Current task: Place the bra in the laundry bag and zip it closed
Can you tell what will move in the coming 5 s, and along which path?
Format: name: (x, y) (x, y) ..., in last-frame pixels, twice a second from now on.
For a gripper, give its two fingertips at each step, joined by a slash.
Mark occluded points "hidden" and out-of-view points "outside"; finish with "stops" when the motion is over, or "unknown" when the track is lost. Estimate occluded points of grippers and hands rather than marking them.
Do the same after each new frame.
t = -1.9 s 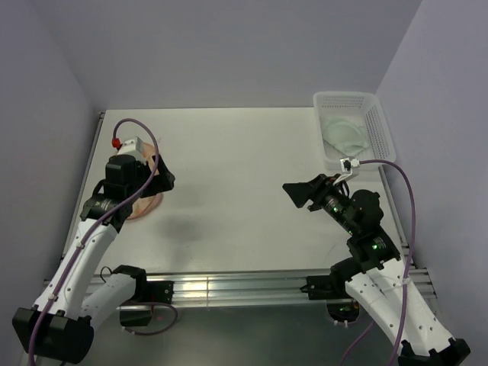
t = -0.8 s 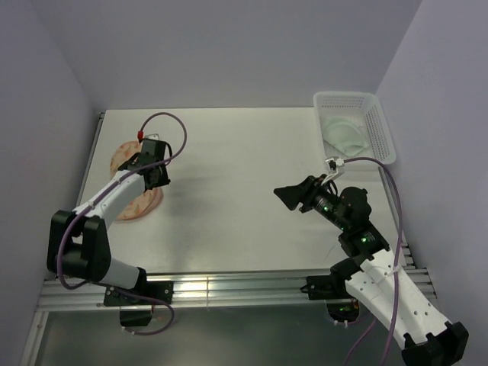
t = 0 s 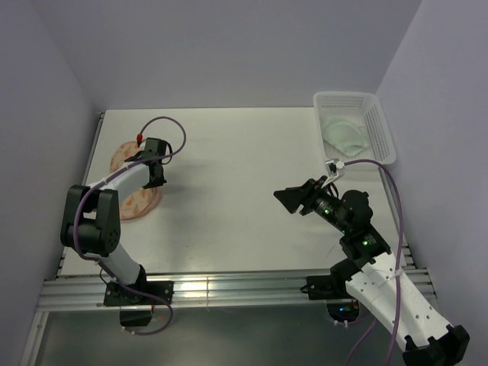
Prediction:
peach patterned laundry bag: (136, 181) (135, 181) (175, 178) (217, 174) (234, 173) (233, 176) (229, 176) (227, 175) (227, 175) (223, 177) (223, 177)
robot's left gripper: (150, 186)/(153, 185) (152, 187)/(152, 187) (185, 181)/(185, 181) (246, 178)/(246, 178) (243, 162)/(243, 162) (202, 171)/(202, 171) (179, 187)/(197, 178) (178, 164)/(196, 159) (203, 150)/(215, 146) (193, 155)/(204, 150) (200, 141)/(209, 137)
robot's right gripper: (274, 192)/(284, 189) (275, 192)/(285, 189) (274, 193)/(284, 191) (279, 190)/(289, 189) (280, 194)/(289, 193) (278, 193)/(289, 195) (283, 178)/(289, 180) (325, 139)/(330, 141) (293, 140)/(295, 141) (249, 171)/(252, 172) (308, 113)/(314, 117)

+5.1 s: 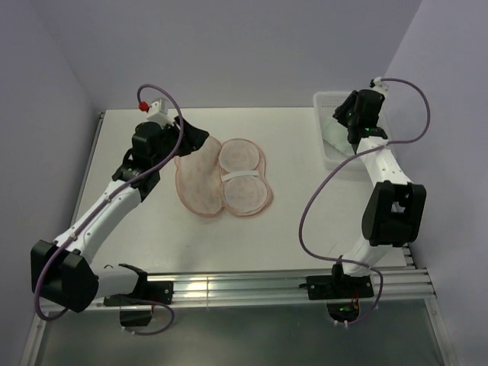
pale green bra: (345, 136) (345, 136) (345, 136) (345, 136) (345, 138) (345, 140) (327, 131) (305, 121) (269, 121) (242, 160) (223, 180)
robot's left gripper: (198, 137)/(208, 134) (192, 170)/(194, 169) (189, 172)/(191, 171) (185, 133)/(195, 130) (184, 156)/(194, 154) (189, 158)/(199, 157) (190, 159)/(199, 158) (193, 160)/(203, 159) (207, 151)/(220, 152) (206, 141)/(215, 142) (217, 149)/(217, 149)
robot's right gripper: (335, 110)/(342, 114) (343, 134)/(351, 139) (281, 129)/(283, 129) (345, 111)/(352, 116) (341, 130)/(354, 138) (337, 134)/(353, 143) (342, 137)/(342, 137) (356, 88)/(356, 88) (280, 104)/(280, 104) (236, 146)/(236, 146) (226, 161)/(227, 160)

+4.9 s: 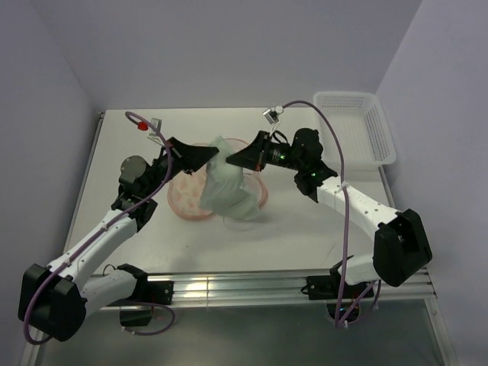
pale green bra: (227, 183) (206, 166) (222, 172) (213, 175) (210, 176) (214, 173) (222, 170) (232, 167) (237, 173) (239, 179) (237, 181)
robot's left gripper: (217, 149)/(217, 149) (207, 146)/(207, 146) (218, 142)/(218, 142) (213, 146)/(213, 146) (213, 150)/(213, 150) (211, 155)/(211, 155) (224, 152)/(224, 152) (235, 140)/(235, 140) (237, 148)/(237, 148) (235, 157)/(235, 157) (229, 155)/(233, 153)
robot's right gripper: (227, 159)/(227, 159) (219, 173)/(236, 168) (212, 191)/(235, 185) (212, 200)/(236, 193) (202, 209)/(225, 196) (219, 197)/(219, 197) (223, 183)/(236, 175) (235, 171)/(242, 165) (243, 177)/(244, 176) (249, 184)/(249, 184) (246, 176)/(246, 176)

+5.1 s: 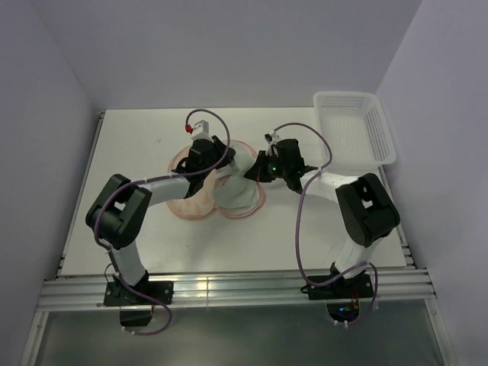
robot's left gripper: (230, 153)/(234, 151) (217, 164)/(233, 157) (214, 150)/(225, 146) (217, 159)/(224, 156) (222, 155)/(222, 155) (217, 155)/(219, 155) (212, 174)/(221, 171) (213, 193)/(222, 190) (210, 199)/(219, 196) (217, 196)/(217, 196) (213, 194)/(214, 194)
robot's right gripper: (246, 175)/(246, 175) (244, 179)/(246, 179) (242, 167)/(251, 168) (262, 185)/(266, 186) (256, 193)/(258, 193) (248, 188)/(253, 188) (254, 155)/(259, 156) (255, 159)/(260, 160) (258, 160)/(259, 160) (252, 157)/(252, 157) (249, 159)/(249, 159)

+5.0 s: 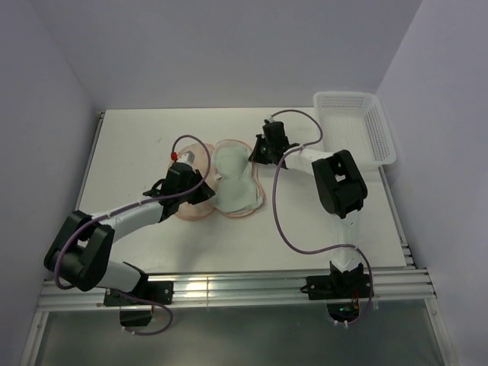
peach patterned laundry bag: (215, 180) (215, 180) (215, 180) (215, 180) (216, 180) (229, 179) (243, 181) (242, 180) (240, 180) stops
robot's left gripper: (212, 193)/(214, 193) (182, 174)/(186, 172) (163, 178)/(170, 174) (167, 185)/(171, 183) (171, 177)/(171, 177) (209, 165)/(209, 165) (254, 156)/(259, 156) (243, 158)/(257, 156) (211, 145)/(225, 142) (219, 142)/(233, 139) (218, 153)/(218, 153)
robot's right gripper: (250, 159)/(250, 159) (245, 154)/(257, 156) (248, 154)/(264, 157) (247, 157)/(262, 159) (252, 161)/(261, 163) (262, 178)/(262, 178) (274, 187)/(275, 187) (280, 179)/(285, 180) (254, 208)/(271, 212) (249, 206)/(264, 214) (257, 201)/(257, 201)

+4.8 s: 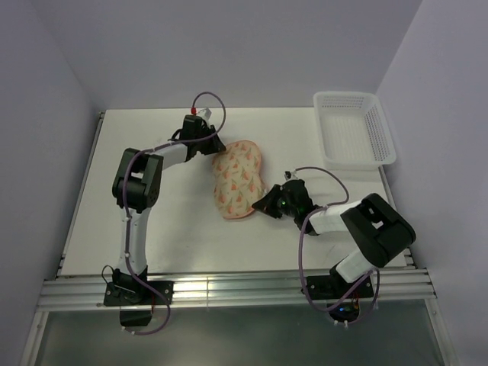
peach patterned laundry bag: (238, 180) (234, 181) (233, 185) (234, 188) (233, 188) (233, 187) (233, 185) (235, 187) (240, 190) stops
robot's left gripper: (222, 150)/(225, 149) (198, 172)/(198, 172) (191, 207)/(203, 202) (192, 210)/(192, 210) (189, 213)/(192, 212) (189, 212)/(191, 211) (188, 214)/(191, 212) (190, 217)/(196, 215) (208, 222)/(213, 222) stops
robot's right gripper: (254, 205)/(254, 205) (267, 184)/(267, 184) (261, 155)/(275, 157) (235, 204)/(235, 204) (216, 216)/(226, 220) (219, 215)/(222, 217) (214, 209)/(220, 212) (225, 213)/(225, 213) (233, 216)/(233, 216) stops

